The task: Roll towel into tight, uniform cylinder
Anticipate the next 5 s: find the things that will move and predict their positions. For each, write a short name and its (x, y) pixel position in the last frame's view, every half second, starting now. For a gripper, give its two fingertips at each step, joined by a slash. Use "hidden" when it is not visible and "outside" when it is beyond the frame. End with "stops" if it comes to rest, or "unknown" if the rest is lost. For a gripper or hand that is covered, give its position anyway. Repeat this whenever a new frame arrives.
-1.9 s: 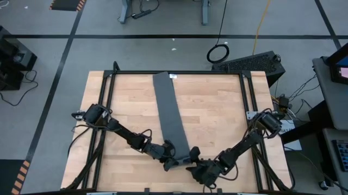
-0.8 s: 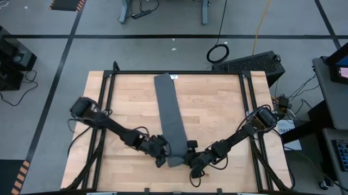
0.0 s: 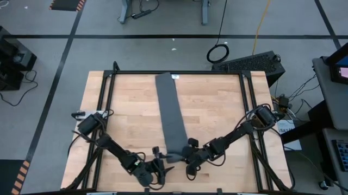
gray towel: (171, 119) (172, 121) (173, 121) (173, 125) (172, 129) (172, 132) stops
robot's left gripper: (173, 158)/(174, 167) (172, 161)/(173, 173) (172, 159)/(173, 168) (172, 160)/(173, 171) (173, 169)/(173, 171) (173, 176)/(173, 178) (173, 175)/(174, 177) (174, 175)/(174, 177) (174, 175)/(174, 177) (174, 173)/(174, 176) (164, 167)/(164, 174)
robot's right gripper: (182, 160)/(183, 158) (182, 164)/(182, 161) (181, 166)/(182, 163) (182, 167)/(182, 164) (183, 169)/(183, 165) (191, 181)/(189, 171) (193, 183)/(191, 174) (189, 178)/(187, 169) (188, 176)/(187, 170) (187, 173)/(187, 170) (187, 173)/(187, 171)

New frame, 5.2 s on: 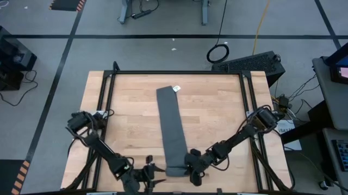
robot's left gripper: (166, 171)/(166, 180) (171, 171)/(171, 182) (172, 167)/(172, 173) (171, 171)/(171, 172) (170, 172)/(170, 174) (170, 172)/(170, 174) (170, 172)/(171, 174) (166, 167)/(167, 173) (162, 169)/(163, 181) (166, 166)/(165, 177) (165, 166)/(165, 170)
robot's right gripper: (185, 173)/(185, 172) (184, 173)/(184, 172) (185, 174)/(185, 173) (191, 175)/(189, 167) (188, 182)/(185, 172) (184, 177)/(182, 168) (184, 173)/(183, 167) (182, 171)/(182, 170) stops

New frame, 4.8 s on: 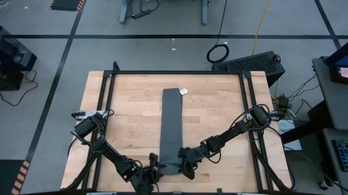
robot's left gripper: (166, 166)/(165, 174) (165, 166)/(165, 168) (165, 172)/(165, 173) (166, 169)/(166, 170) (166, 168)/(166, 170) (162, 167)/(163, 173) (157, 164)/(158, 176) (164, 167)/(164, 177) stops
robot's right gripper: (180, 170)/(180, 169) (185, 172)/(184, 166) (184, 180)/(182, 171) (181, 176)/(180, 168) (178, 171)/(177, 163) (177, 168)/(177, 166) (176, 165)/(177, 164) (177, 168)/(177, 167) (177, 171)/(177, 170) (177, 172)/(177, 170) (181, 175)/(180, 167)

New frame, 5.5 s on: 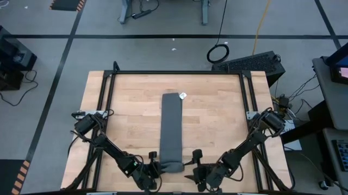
robot's left gripper: (166, 169)/(166, 172) (167, 171)/(167, 174) (168, 170)/(168, 172) (166, 170)/(166, 175) (160, 163)/(161, 172) (163, 168)/(163, 177) (164, 164)/(163, 172) (166, 168)/(166, 169) (170, 171)/(170, 173) (173, 171)/(173, 173) (172, 170)/(172, 172)
robot's right gripper: (185, 176)/(183, 166) (181, 177)/(180, 167) (179, 173)/(178, 163) (178, 169)/(178, 166) (176, 168)/(177, 166) (175, 168)/(176, 166) (176, 170)/(176, 168) (181, 173)/(181, 169) (188, 180)/(186, 170) (185, 175)/(184, 166) (182, 170)/(181, 162)

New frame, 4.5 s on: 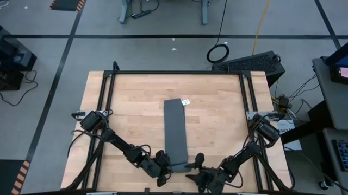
robot's left gripper: (173, 171)/(173, 173) (172, 170)/(172, 172) (166, 167)/(167, 174) (166, 165)/(165, 176) (166, 166)/(166, 176) (166, 166)/(166, 172) (166, 169)/(166, 171) (167, 173)/(167, 174) (172, 170)/(172, 171) (172, 169)/(173, 170) (167, 163)/(168, 172)
robot's right gripper: (185, 175)/(184, 166) (182, 170)/(181, 162) (181, 169)/(181, 167) (180, 169)/(180, 167) (179, 171)/(179, 168) (179, 172)/(179, 169) (187, 178)/(186, 170) (188, 182)/(186, 173) (184, 175)/(183, 166) (183, 170)/(183, 165) (182, 169)/(183, 166)

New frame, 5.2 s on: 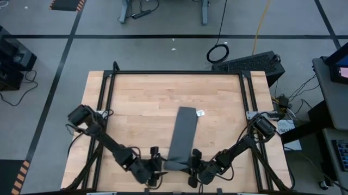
gray towel: (182, 140) (183, 140) (184, 141) (185, 144) (185, 145) (186, 143) (186, 141) (187, 140) (189, 139) stops
robot's left gripper: (168, 162)/(168, 173) (169, 163)/(168, 173) (171, 162)/(170, 167) (171, 170)/(170, 172) (171, 168)/(171, 170) (172, 167)/(172, 168) (173, 164)/(173, 166) (175, 160)/(175, 164) (173, 152)/(172, 162) (175, 156)/(174, 165) (176, 155)/(174, 163)
robot's right gripper: (181, 169)/(182, 167) (181, 169)/(182, 167) (181, 170)/(181, 168) (187, 176)/(187, 167) (192, 183)/(190, 174) (187, 181)/(186, 170) (186, 174)/(186, 164) (187, 168)/(188, 163) (188, 166)/(188, 163) stops

